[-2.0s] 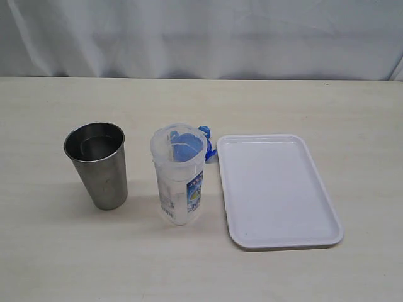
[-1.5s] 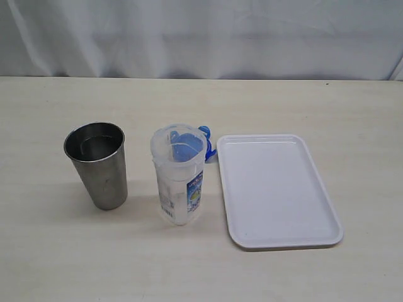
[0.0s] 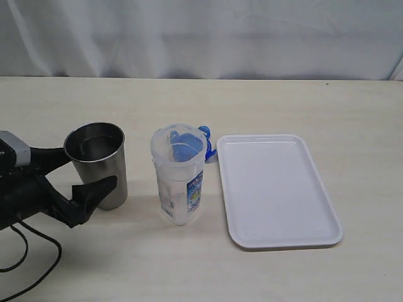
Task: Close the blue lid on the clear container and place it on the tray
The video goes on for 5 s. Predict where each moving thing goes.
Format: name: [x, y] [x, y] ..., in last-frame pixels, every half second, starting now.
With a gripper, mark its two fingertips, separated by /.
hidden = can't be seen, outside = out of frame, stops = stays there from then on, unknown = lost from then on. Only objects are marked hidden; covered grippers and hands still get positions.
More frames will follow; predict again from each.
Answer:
stainless steel cup: [97, 165] [97, 165] [98, 164] [98, 164] [100, 162] [99, 156] [95, 121] [114, 83] [138, 85] [142, 88] [143, 90]
robot's left gripper: [78, 151]/[116, 179] [96, 144]/[130, 172] [104, 137]/[137, 167] [104, 137]/[137, 167] [107, 140]/[133, 163] [109, 141]/[134, 165] [99, 100]/[128, 127] [130, 54]/[158, 81] [149, 65]/[173, 101] [149, 65]/[172, 106] [151, 71]/[171, 113]

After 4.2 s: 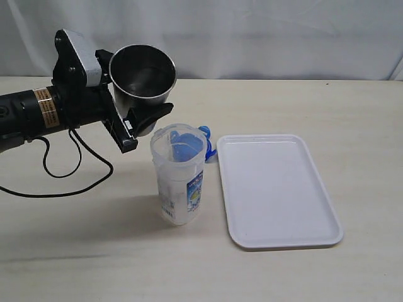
stainless steel cup: [142, 87] [142, 89] [144, 91] [145, 93] [145, 93] [145, 92] [145, 92] [146, 92] [144, 86] [148, 87] [151, 86]
robot's left gripper: [150, 64]/[173, 104] [149, 65]/[171, 106] [151, 71]/[171, 114] [152, 72]/[170, 117] [153, 71]/[168, 119] [153, 68]/[168, 116] [153, 67]/[167, 116] [153, 65]/[166, 115] [150, 59]/[165, 109] [150, 58]/[166, 107] [156, 59]/[171, 109]

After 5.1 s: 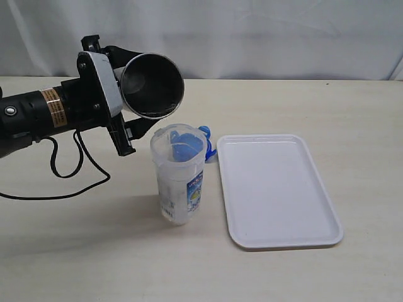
stainless steel cup: [150, 86] [150, 86] [150, 87] [147, 86] [129, 81] [123, 67] [123, 64] [125, 77] [110, 78] [96, 76] [94, 76]
robot's left gripper: [155, 57]/[170, 107] [155, 56]/[169, 106] [155, 56]/[168, 106] [154, 56]/[169, 106] [135, 58]/[164, 91] [124, 53]/[157, 66] [118, 45]/[149, 54] [120, 64]/[149, 69] [111, 63]/[141, 69] [91, 62]/[121, 67] [87, 76]/[119, 81]

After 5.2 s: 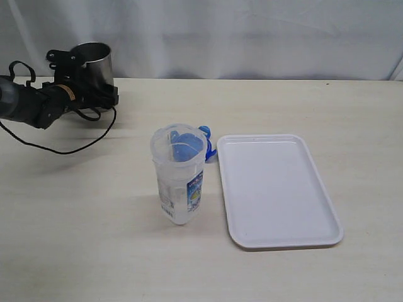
blue lid with tabs: [191, 146] [191, 146] [191, 146] [191, 146] [191, 146] [191, 146] [191, 146] [191, 146] [188, 148] [184, 149] [163, 134]
robot's left gripper: [86, 83]/[118, 89] [83, 82]/[116, 89] [67, 96]/[104, 102] [108, 113]/[129, 116] [149, 110]/[169, 113] [160, 129]/[175, 133] [168, 129]/[182, 133] [171, 130]/[182, 133] [173, 132]/[181, 134] [172, 133]/[173, 133] [160, 118]/[161, 118]

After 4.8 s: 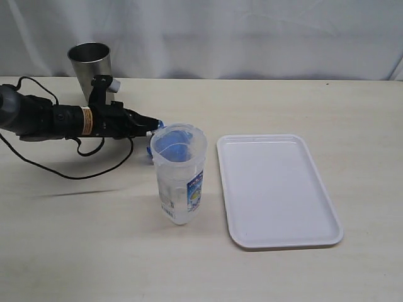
blue lid with tabs: [170, 144] [153, 120] [152, 84] [158, 74] [166, 72] [177, 77] [175, 72] [178, 86] [181, 90] [184, 93] [180, 96]
robot's left gripper: [159, 124]/[160, 124] [149, 95]/[150, 96] [147, 57]/[148, 57] [155, 42]/[155, 43] [147, 37]/[148, 38] [165, 46]/[166, 48] [175, 44]/[175, 46] [181, 60]/[181, 62] [183, 53]/[184, 55] [191, 67]/[192, 69] [189, 70]/[189, 72]

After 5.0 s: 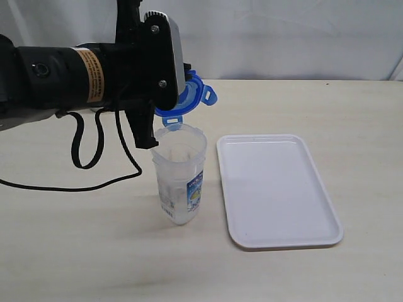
blue lid with tabs: [180, 96] [183, 95] [186, 94] [188, 106] [179, 109] [181, 108] [185, 108] [183, 101] [184, 99] [187, 107] [184, 112]
robot's left gripper: [189, 70]/[189, 72] [188, 67]/[189, 69] [196, 70]/[196, 72] [207, 92]/[207, 94] [196, 98]/[196, 100] [199, 96]/[199, 98] [203, 93]/[203, 95] [200, 84]/[199, 86] [200, 83]/[200, 85] [206, 97]/[206, 99] [201, 100]/[201, 102]

